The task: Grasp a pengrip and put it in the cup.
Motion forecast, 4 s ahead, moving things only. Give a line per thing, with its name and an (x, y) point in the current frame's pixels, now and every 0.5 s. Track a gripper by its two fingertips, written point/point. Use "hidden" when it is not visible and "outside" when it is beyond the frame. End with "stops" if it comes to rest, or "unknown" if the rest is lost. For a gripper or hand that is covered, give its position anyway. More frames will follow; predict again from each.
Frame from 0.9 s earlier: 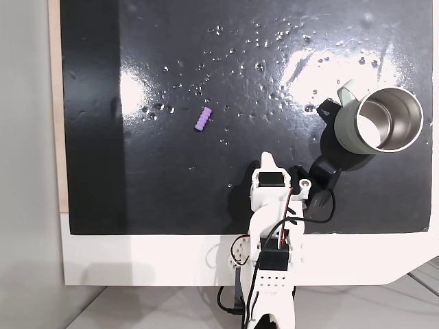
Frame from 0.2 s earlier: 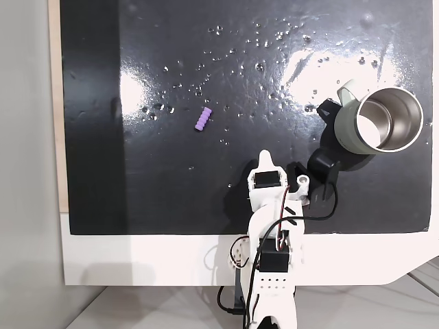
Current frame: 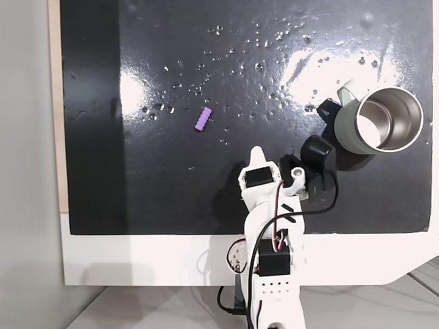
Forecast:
purple pen grip: (203, 119) (203, 119) hidden hidden hidden hidden hidden hidden (392, 124)
gripper: (260, 146)/(260, 146) (242, 115)/(241, 115) (227, 110)/(213, 96) (220, 109)/(205, 96) (216, 122)/(202, 111) (215, 123)/(213, 121) (219, 124)/(219, 124) (283, 123)/(282, 122) (398, 117)/(398, 116)

